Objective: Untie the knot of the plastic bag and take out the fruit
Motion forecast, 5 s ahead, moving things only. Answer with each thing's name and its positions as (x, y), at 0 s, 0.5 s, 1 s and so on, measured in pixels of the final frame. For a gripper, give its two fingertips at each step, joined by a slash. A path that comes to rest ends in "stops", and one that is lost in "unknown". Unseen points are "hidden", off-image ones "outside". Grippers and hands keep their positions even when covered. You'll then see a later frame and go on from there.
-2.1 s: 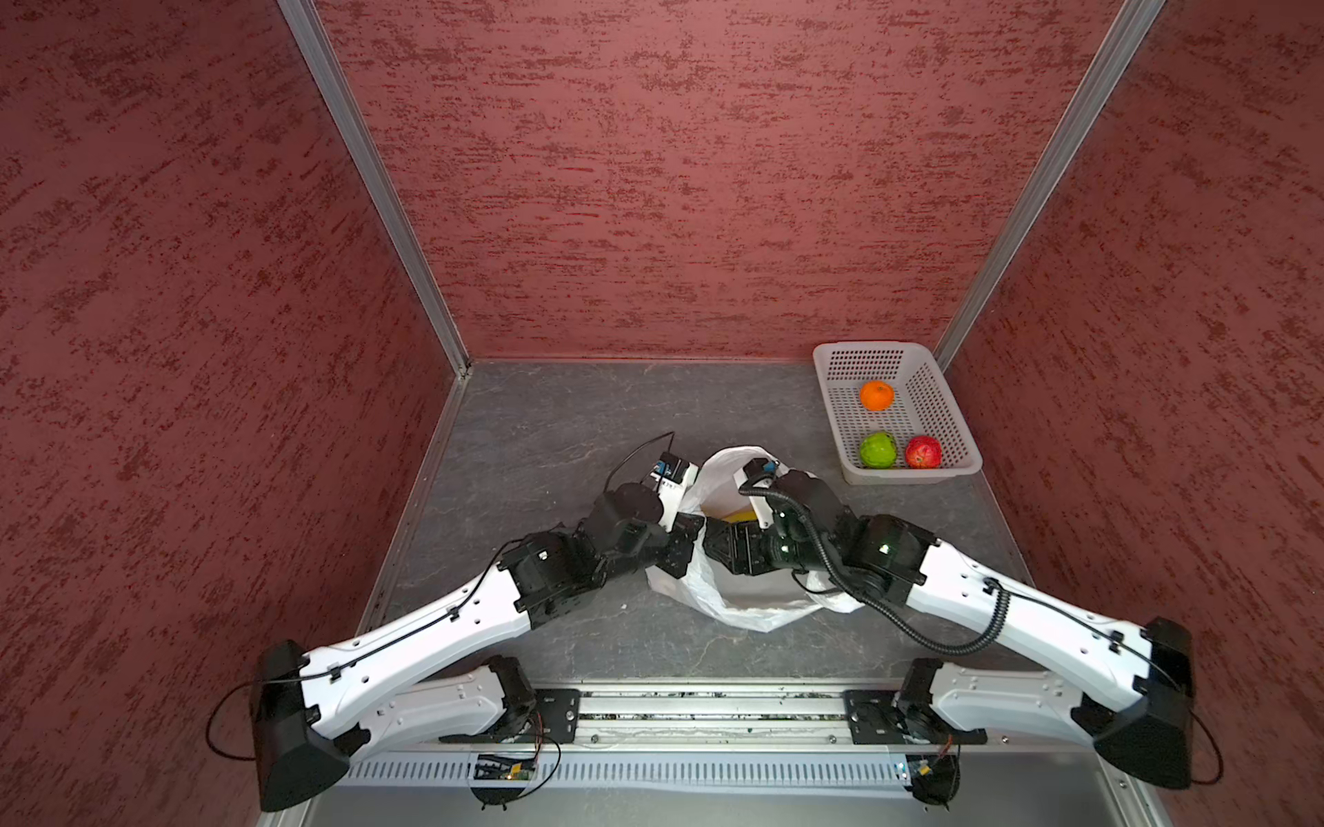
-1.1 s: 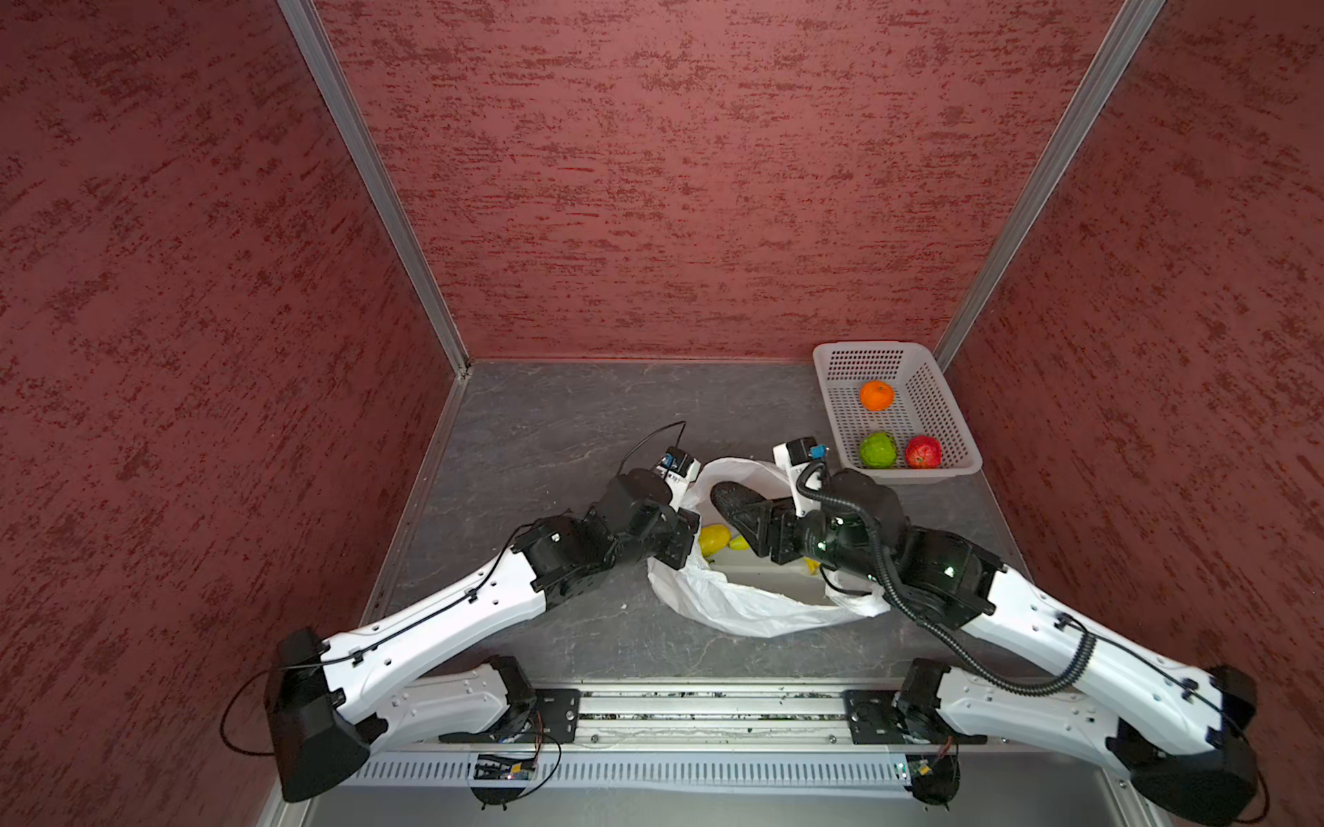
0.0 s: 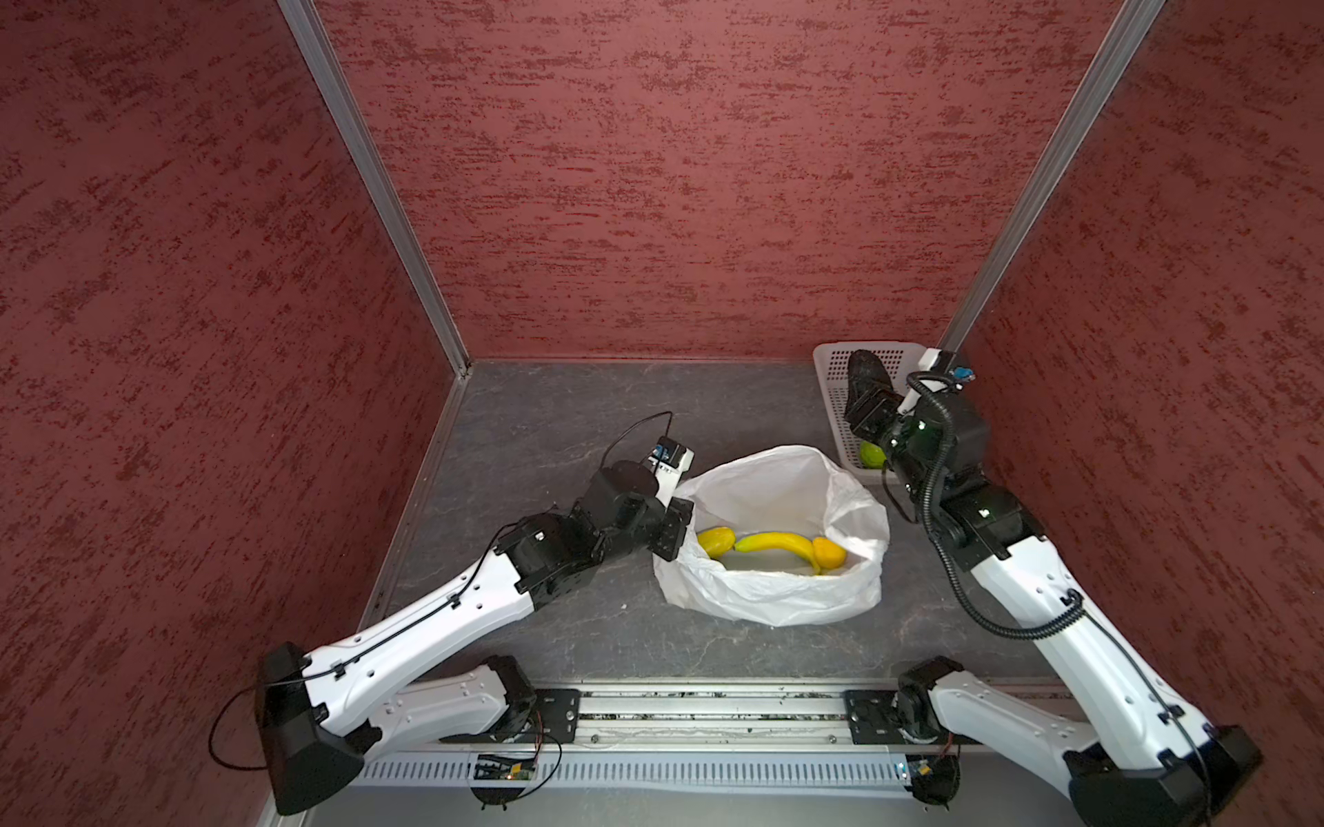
white plastic bag: (772, 538) (759, 556) (758, 557) (757, 558) (756, 558) (752, 557) (746, 552) (742, 520) (738, 513) (733, 514) (731, 529)
dark avocado: (867, 374) (900, 376) (884, 401) (869, 424) (869, 424) hidden (869, 424) hidden hidden (869, 424) (869, 424)
yellow banana: (778, 546) (765, 546) (763, 546) (761, 546) (761, 546) (758, 545) (746, 538) (727, 513) (719, 513) stops
short oblong yellow fruit: (716, 540) (705, 527) (703, 527) (701, 527) (701, 527) (698, 527) (692, 523) (680, 514) stops
orange-yellow fruit: (827, 552) hidden hidden hidden hidden hidden (801, 571) hidden hidden hidden hidden
robot's left gripper: (691, 505)/(692, 506) (681, 497)/(682, 498) (672, 498)/(673, 498) (671, 497)/(672, 497) (670, 495)/(671, 495) (666, 492)/(667, 492) (654, 501)/(655, 501) (657, 502)/(658, 502) (664, 500)/(665, 500) stops
robot's right gripper: (854, 379)/(882, 393) (891, 375)/(919, 392) (862, 395)/(888, 409) (849, 393)/(891, 413) (798, 435)/(837, 438) (777, 527)/(815, 516) (812, 496)/(814, 495) (784, 407)/(785, 406) (778, 439)/(807, 432) (751, 455)/(788, 447) (690, 502)/(722, 494)

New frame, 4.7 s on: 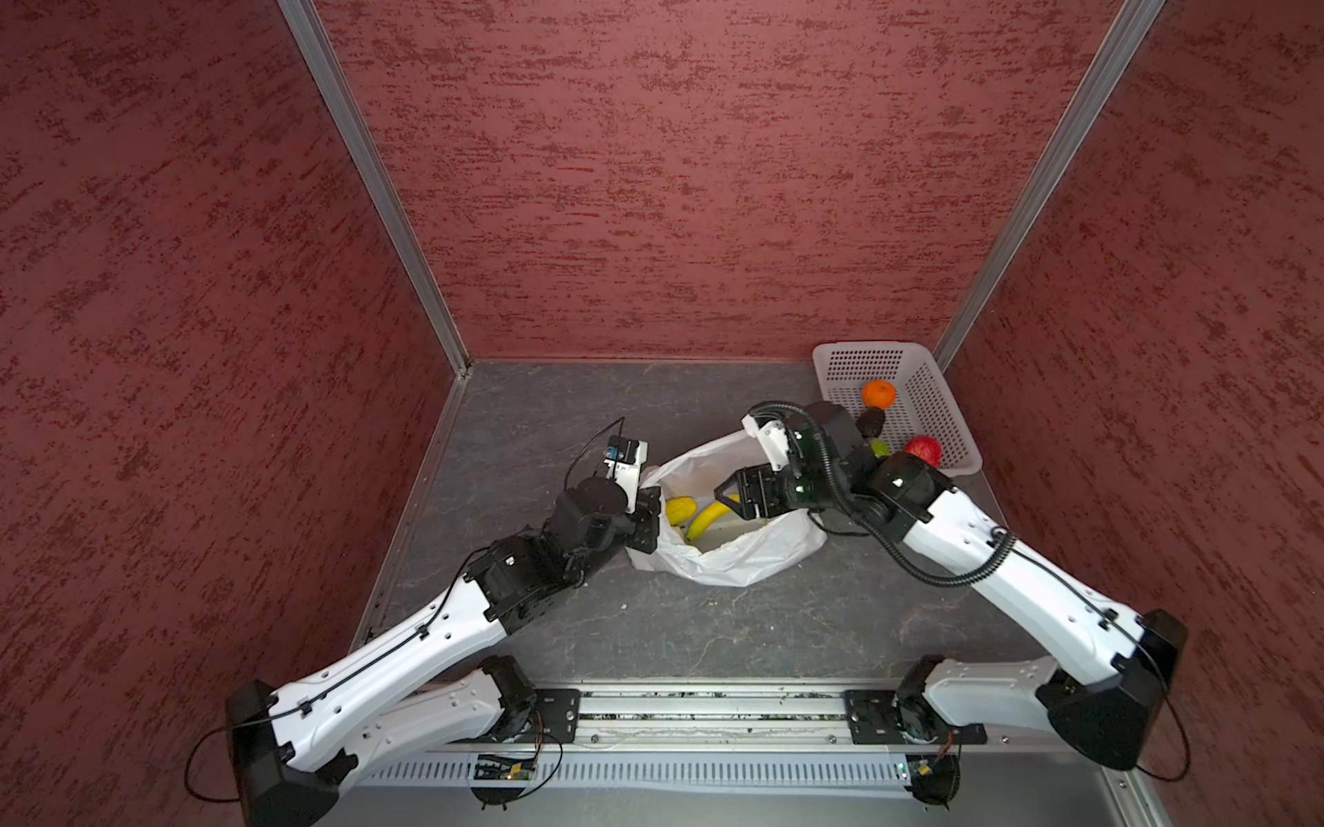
white plastic bag: (730, 517) (732, 537) (735, 551) (743, 550) (747, 544) (747, 547) (749, 553) (752, 559) (755, 557) (758, 547) (759, 540)
robot's left gripper: (658, 491)/(659, 491) (661, 493)/(662, 494) (671, 523)/(672, 524) (672, 520)/(673, 520) (671, 515)/(672, 515) (676, 531)/(677, 531) (674, 538)/(675, 538) (683, 571)/(683, 571) (693, 561)/(694, 561) (703, 556)/(704, 556) (704, 555)/(705, 555)
robot's right gripper: (716, 493)/(750, 485) (708, 527)/(741, 518) (757, 582)/(799, 570) (707, 549)/(752, 525) (700, 579)/(739, 546) (694, 567)/(727, 547) (693, 594)/(731, 575) (701, 560)/(749, 560) (712, 539)/(755, 554) (718, 520)/(755, 539) (717, 508)/(755, 529)

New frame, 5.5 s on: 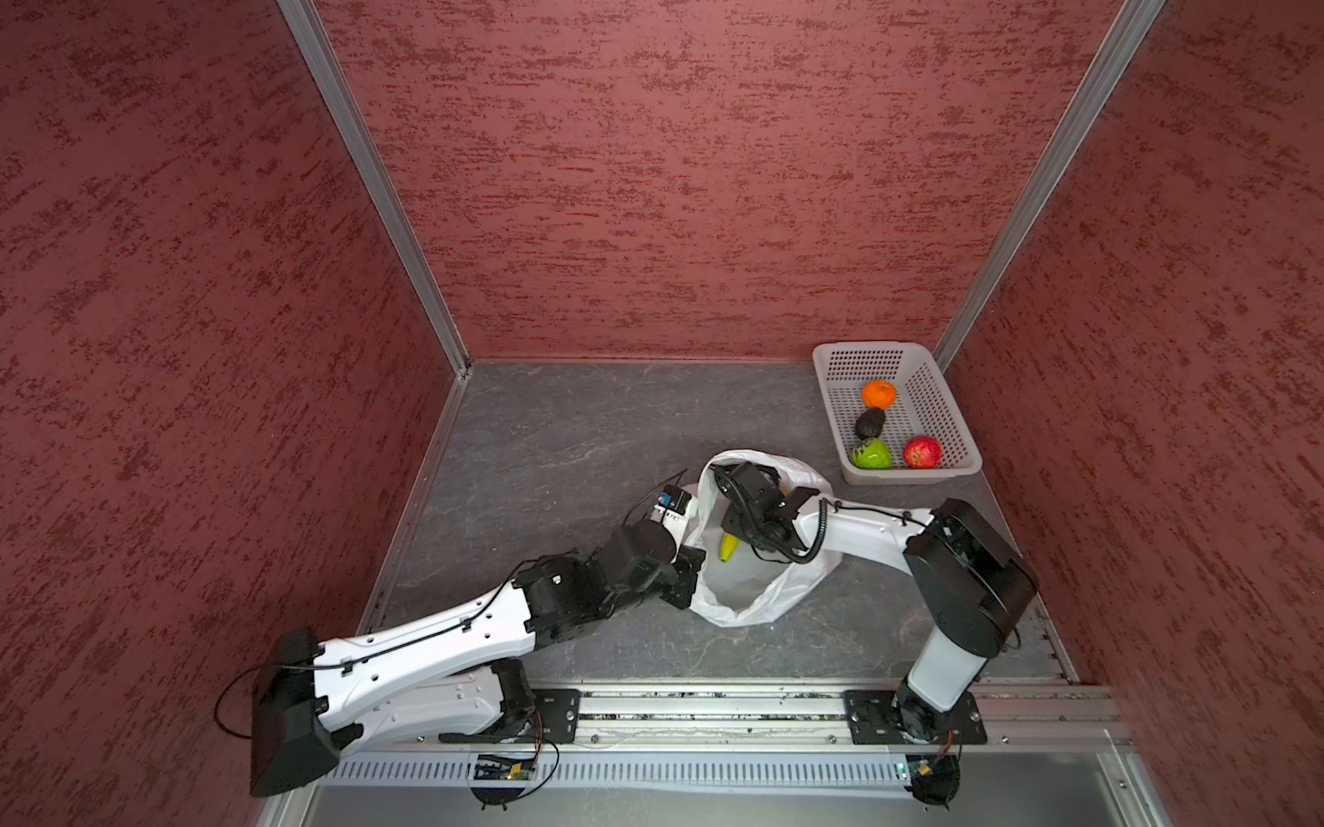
yellow banana: (730, 527) (730, 531) (720, 519) (723, 516) (737, 499) (801, 451) (867, 410) (861, 425) stops
robot's right gripper: (732, 519)/(748, 527) (729, 523)/(738, 528) (711, 509)/(719, 513) (711, 517)/(719, 519) (723, 505)/(731, 507) (795, 427)/(803, 430) (872, 392)/(879, 398) (860, 400)/(878, 411) (859, 384)/(888, 401) (812, 403)/(844, 413) (746, 493)/(776, 490)

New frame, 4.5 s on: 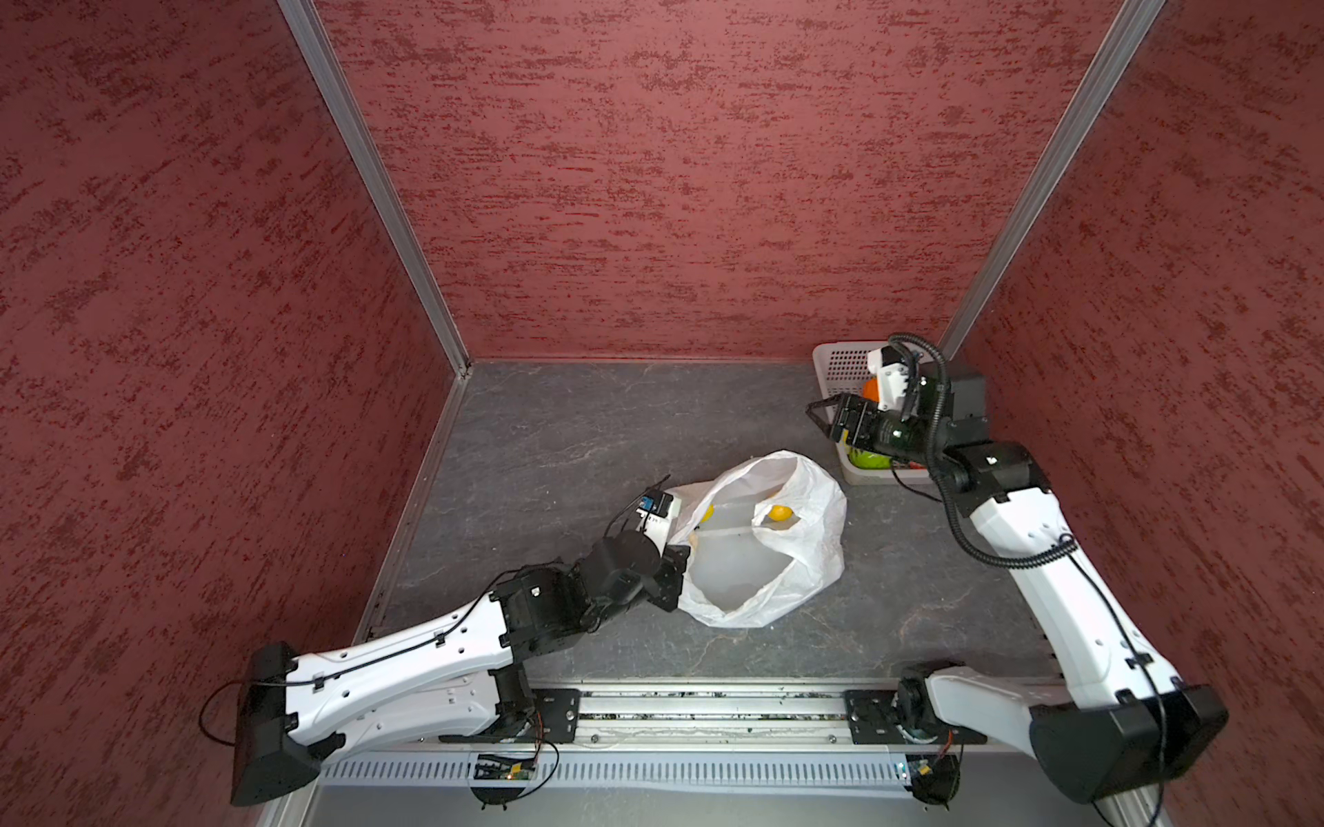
robot's right gripper: (806, 409)/(839, 418) (741, 499)/(772, 495) (706, 554)/(740, 544) (687, 555)/(719, 550) (675, 536)/(709, 547) (667, 514)/(698, 535) (671, 509)/(695, 528) (664, 519)/(690, 535) (669, 528)/(683, 535) (688, 516)/(700, 523) (668, 522)/(701, 534)

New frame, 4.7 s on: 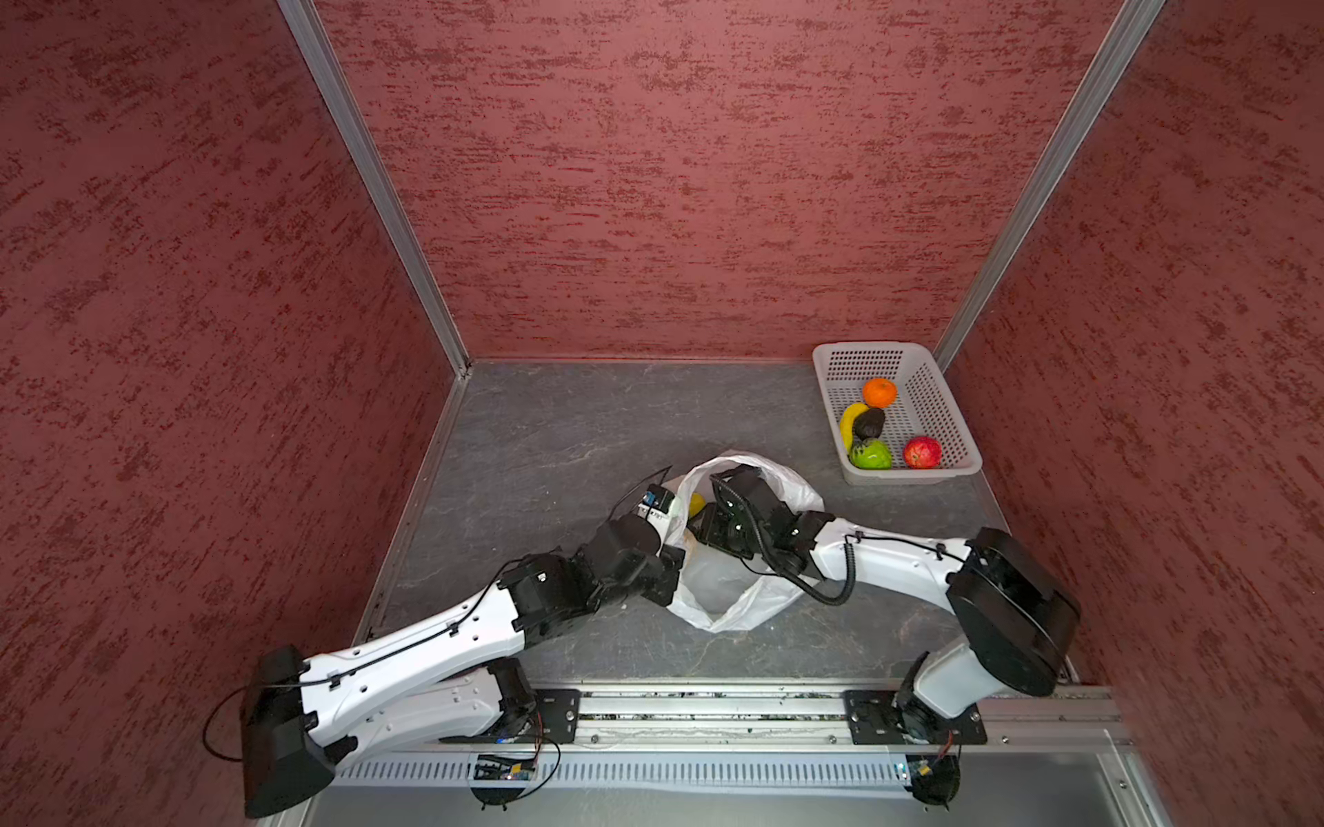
round beige fruit: (687, 540) hidden hidden hidden hidden (691, 544) (703, 536) (729, 505) (810, 449) (881, 424) (904, 420)
robot's right gripper: (689, 523)/(708, 532) (655, 516)/(691, 528) (653, 534)/(696, 544) (649, 539)/(686, 547) (661, 543)/(685, 548) (677, 533)/(701, 539) (691, 522)/(715, 526) (705, 510)/(729, 513) (807, 421)/(827, 436) (881, 406)/(900, 424) (902, 403)/(929, 421)

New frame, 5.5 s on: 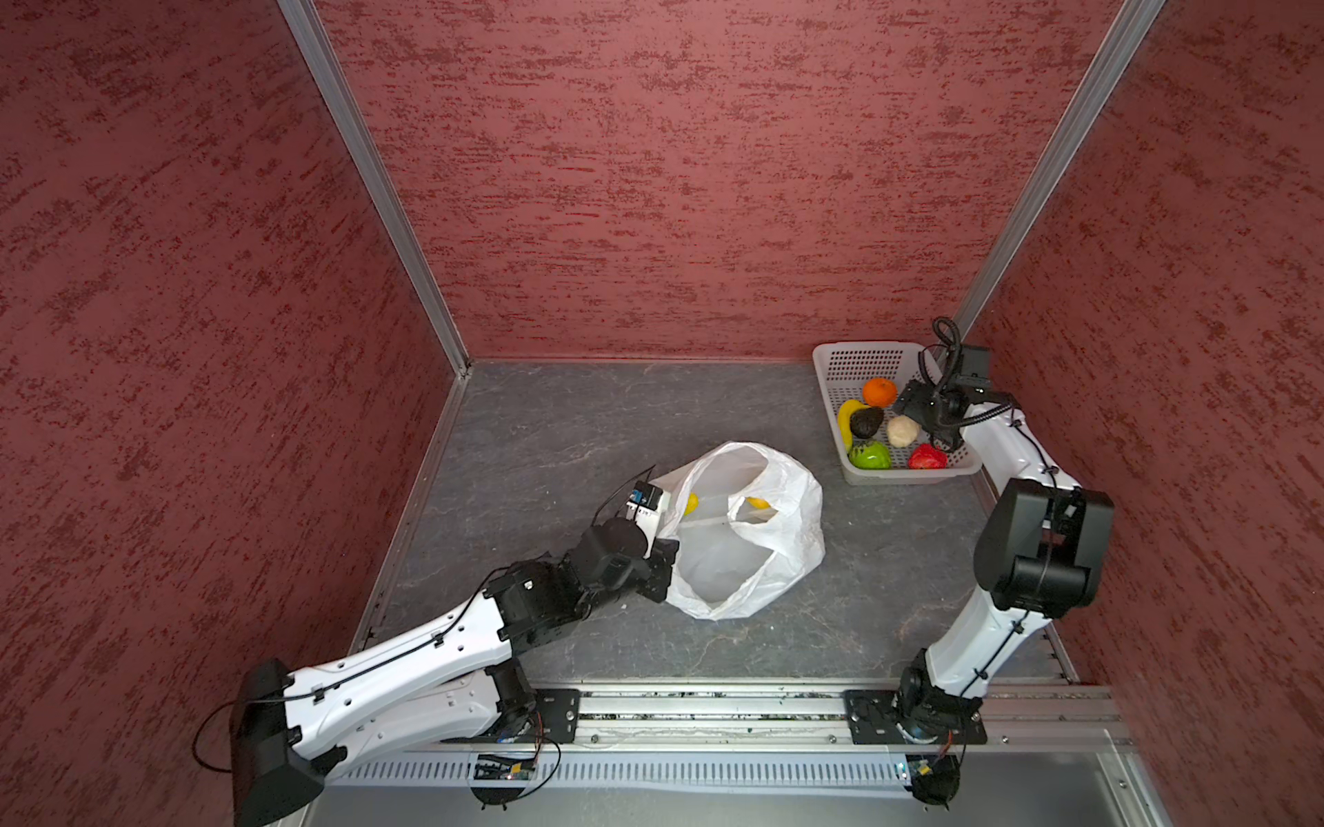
robot's right gripper: (903, 403)/(942, 427) (867, 406)/(907, 429) (786, 437)/(827, 454) (709, 502)/(751, 511) (682, 531)/(723, 542) (664, 541)/(700, 556) (668, 511)/(693, 533) (667, 501)/(687, 524) (667, 497)/(684, 520) stops

